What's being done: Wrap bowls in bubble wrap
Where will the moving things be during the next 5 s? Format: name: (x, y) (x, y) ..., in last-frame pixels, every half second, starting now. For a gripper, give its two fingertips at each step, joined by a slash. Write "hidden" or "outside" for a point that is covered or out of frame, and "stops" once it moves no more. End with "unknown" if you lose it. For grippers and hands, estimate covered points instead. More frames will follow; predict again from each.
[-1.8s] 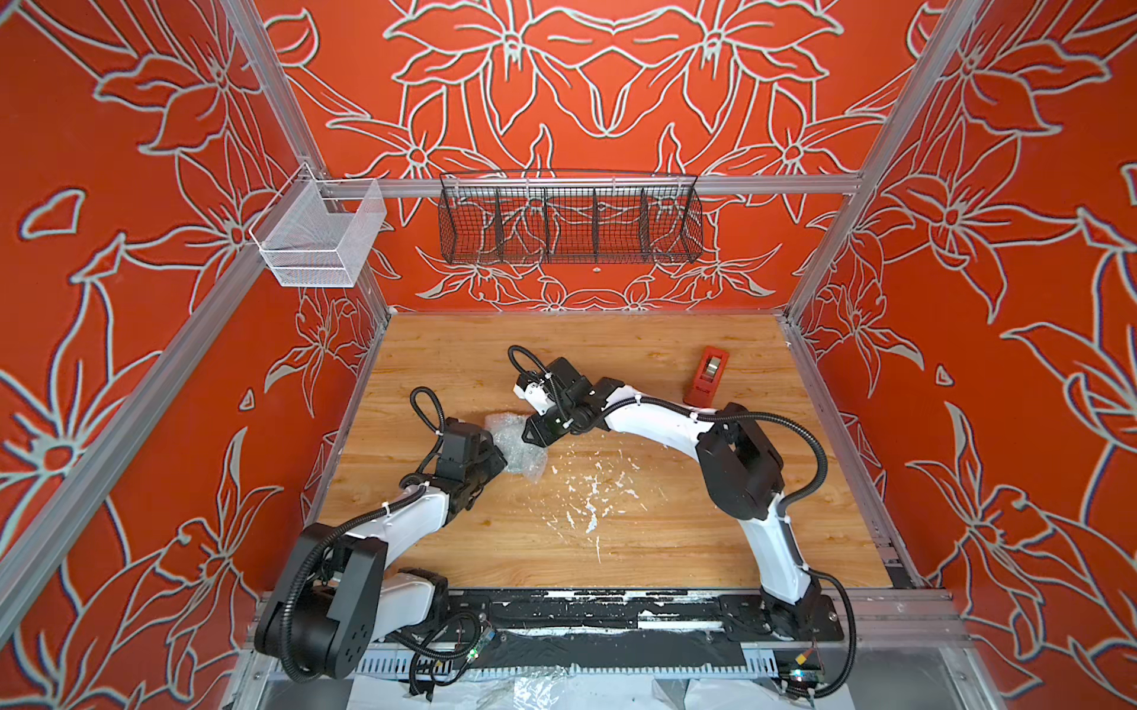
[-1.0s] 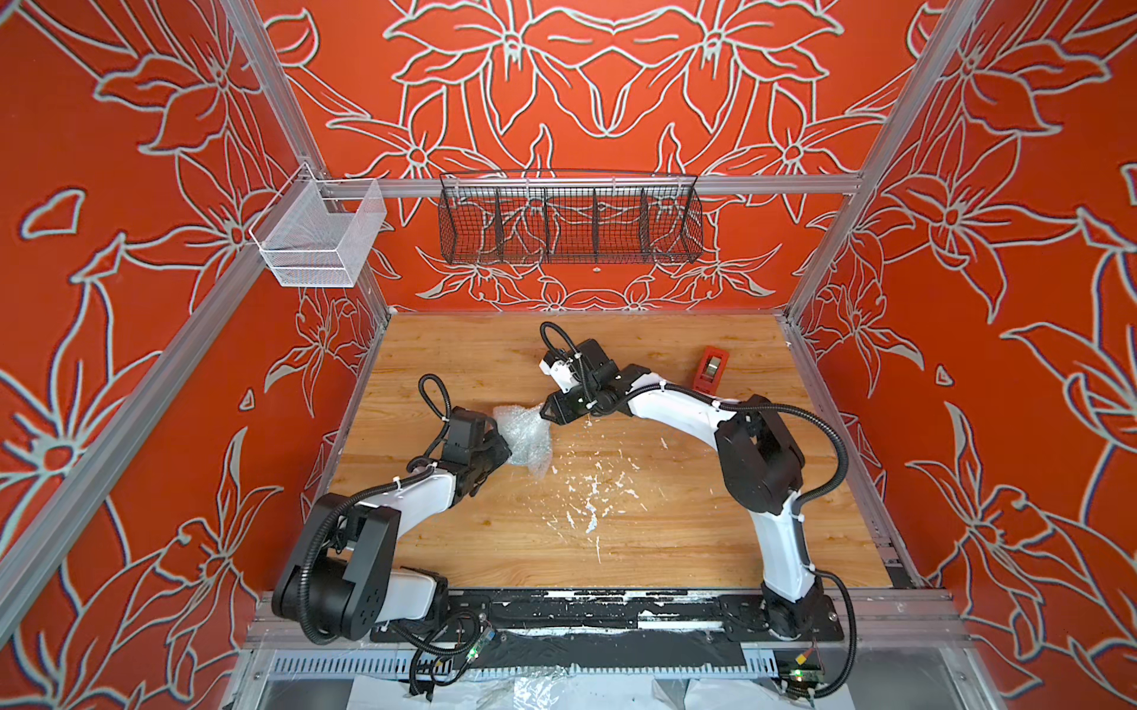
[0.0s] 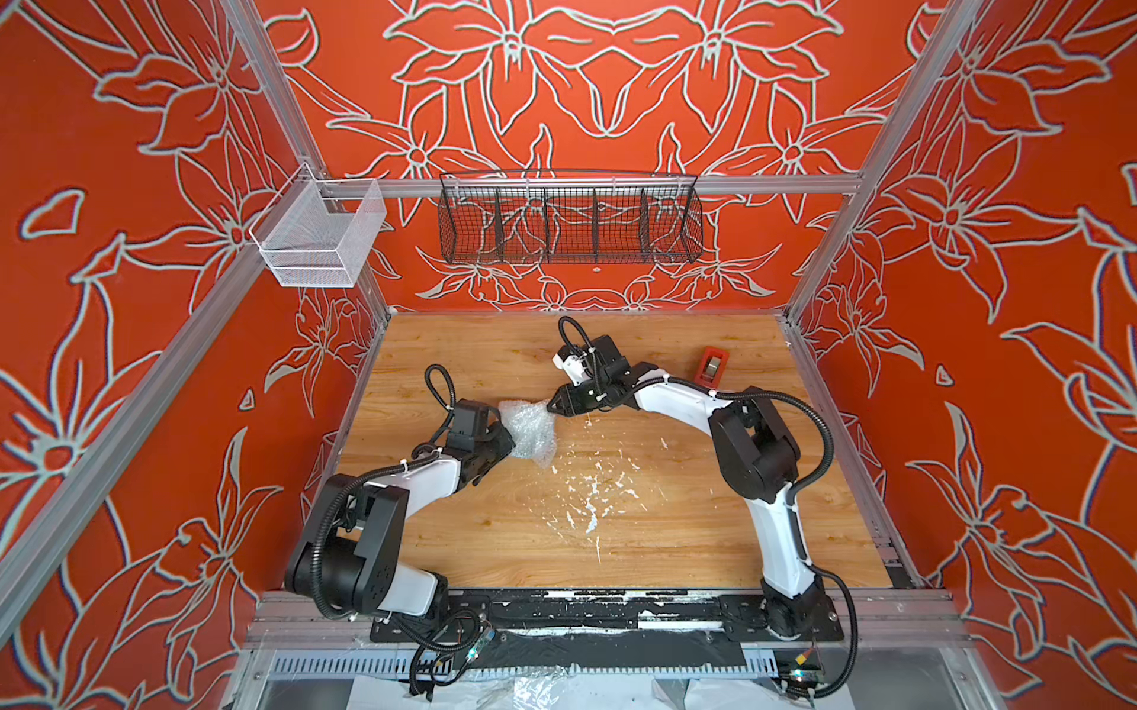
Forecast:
right gripper: (545, 408)/(551, 414) (564, 401)/(569, 407) (603, 385)/(608, 392) (668, 369)/(673, 377) (692, 374)/(695, 382) stops

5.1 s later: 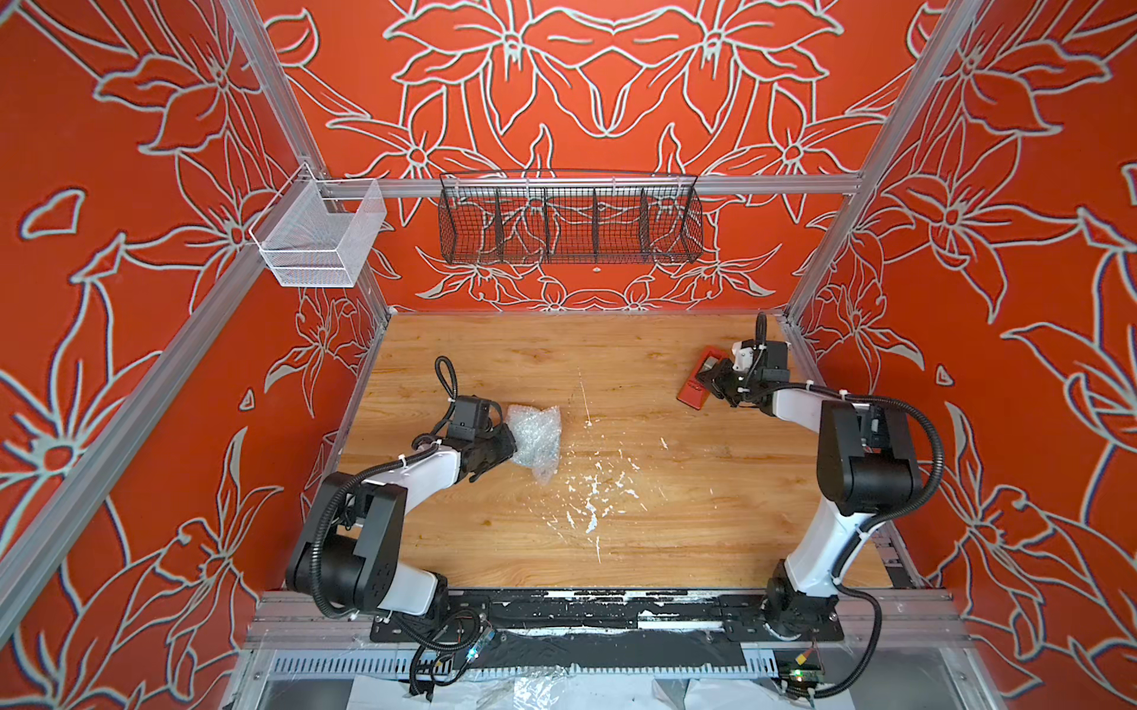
bubble-wrapped bowl: (533, 435) (533, 435) (534, 436) (536, 437) (539, 437) (543, 437) (549, 438) (554, 440) stops
red tape dispenser: (702, 376) (697, 381) (692, 384) (689, 385) (688, 391) (685, 398) (682, 405) (679, 417) stops
left gripper: (519, 447)/(508, 428) (519, 447)/(508, 428) (520, 447)/(509, 428) (521, 447)/(510, 428) (523, 447)/(513, 428) (527, 447)/(518, 428) (531, 449)/(524, 430) stops
right gripper: (696, 373)/(700, 382) (696, 364)/(702, 372) (695, 358)/(701, 367) (695, 355)/(700, 364) (693, 361)/(698, 369) (691, 370)/(696, 377) (688, 378)/(693, 385) (691, 369)/(695, 375) (679, 380)/(682, 385) (649, 404)/(653, 409) (630, 420)/(634, 425)

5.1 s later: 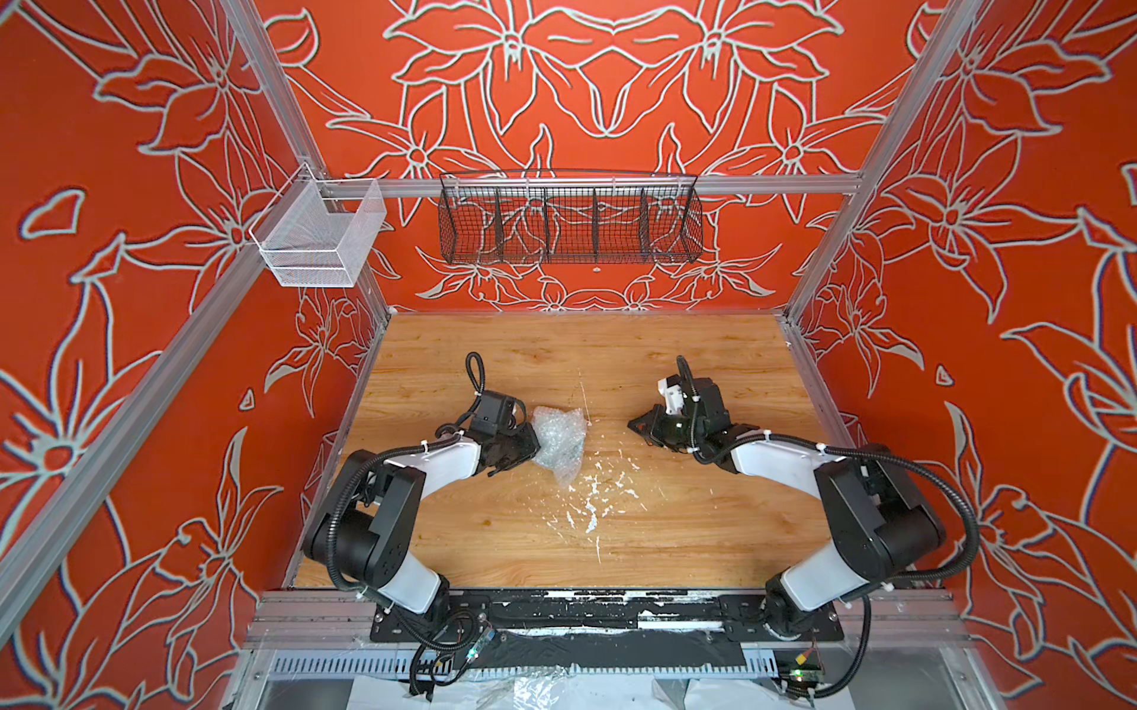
red tape dispenser: (679, 419) (680, 417) (684, 408) (689, 400) stops
right gripper: (627, 422)/(631, 428) (629, 427)/(632, 432) (638, 419)/(641, 427) (655, 424)/(656, 431) (643, 430)/(646, 436) (598, 432)/(601, 437) (567, 447)/(570, 453) (558, 452)/(561, 457) (566, 456)/(569, 461) stops

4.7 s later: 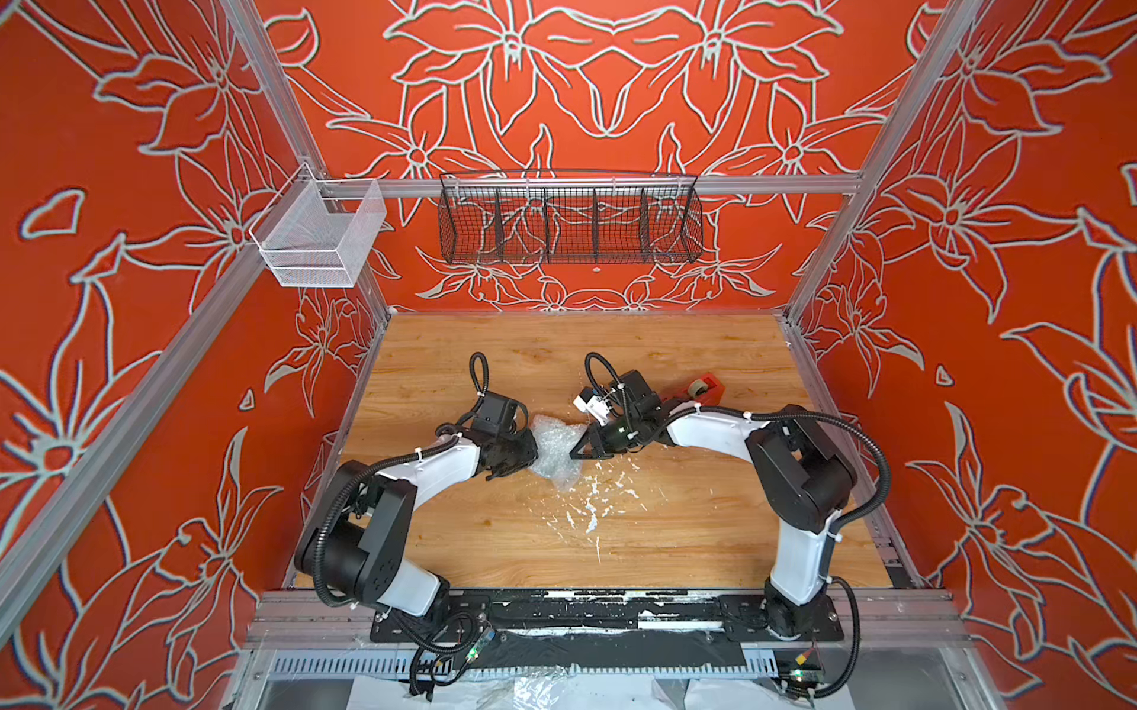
right gripper: (568, 454)/(572, 460) (570, 451)/(575, 457) (572, 449)/(577, 454) (585, 446)/(589, 452) (593, 439)/(596, 446) (580, 445)/(583, 450) (569, 453)/(573, 458) (569, 454)/(573, 459) (572, 450)/(577, 456) (577, 442)/(583, 449) (583, 440)/(588, 446)

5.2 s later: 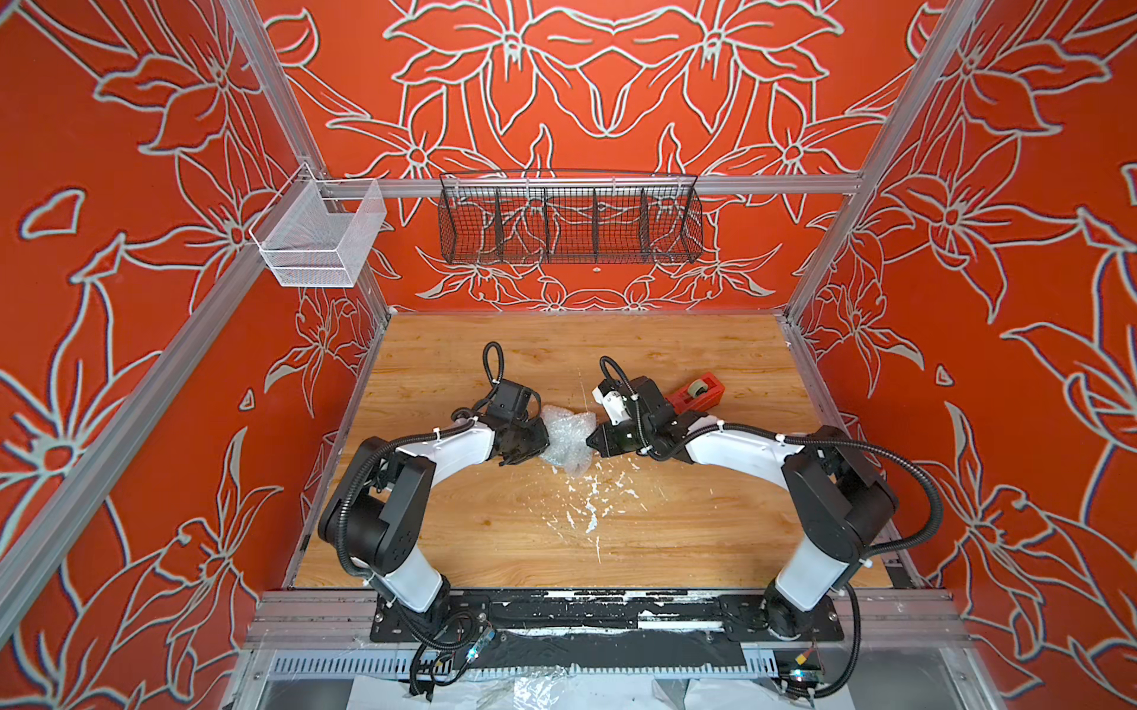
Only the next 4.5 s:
left gripper: (551, 442)/(544, 422) (551, 442)/(544, 422) (551, 441)/(544, 421) (552, 438)/(545, 419) (549, 446)/(540, 424) (545, 440)/(535, 417) (521, 437)/(513, 413) (485, 454)/(473, 424) (480, 456)/(469, 426) (490, 450)/(485, 423)
right gripper: (585, 440)/(590, 446) (580, 440)/(584, 445) (576, 439)/(579, 444) (574, 437)/(577, 442) (574, 433)/(577, 438) (576, 421)/(581, 426) (626, 414)/(633, 415) (706, 441)/(712, 416) (722, 448)/(727, 422) (714, 446)/(718, 419)

